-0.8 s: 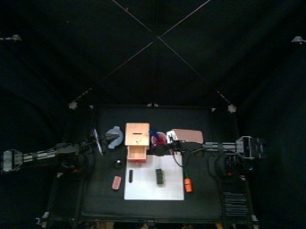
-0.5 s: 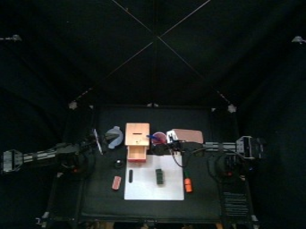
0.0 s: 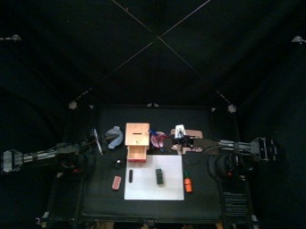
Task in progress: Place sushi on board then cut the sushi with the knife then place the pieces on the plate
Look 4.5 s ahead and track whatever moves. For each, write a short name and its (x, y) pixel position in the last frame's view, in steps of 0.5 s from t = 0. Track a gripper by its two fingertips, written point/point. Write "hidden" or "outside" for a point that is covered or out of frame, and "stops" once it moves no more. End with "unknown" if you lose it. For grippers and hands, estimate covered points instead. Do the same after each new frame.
red plastic knife: (160, 136) (163, 143) (163, 147) (164, 150) (166, 148) (166, 148) (166, 150) (164, 154) (162, 159) (162, 162)
robot's left gripper: (118, 136)/(118, 136) (120, 137)/(120, 138) (129, 152)/(129, 152) (134, 167)/(134, 168) (141, 166)/(141, 166) (143, 156)/(143, 156) (141, 153)/(141, 154) (143, 157)/(142, 158) (144, 158)/(143, 169) (150, 158)/(149, 168)
robot's right gripper: (171, 138)/(170, 136) (172, 145)/(172, 143) (171, 152)/(171, 150) (174, 151)/(174, 149) (175, 150)/(175, 147) (176, 150)/(176, 148) (176, 152)/(176, 150) (174, 162)/(174, 160) (171, 163)/(171, 161) (171, 164)/(171, 162)

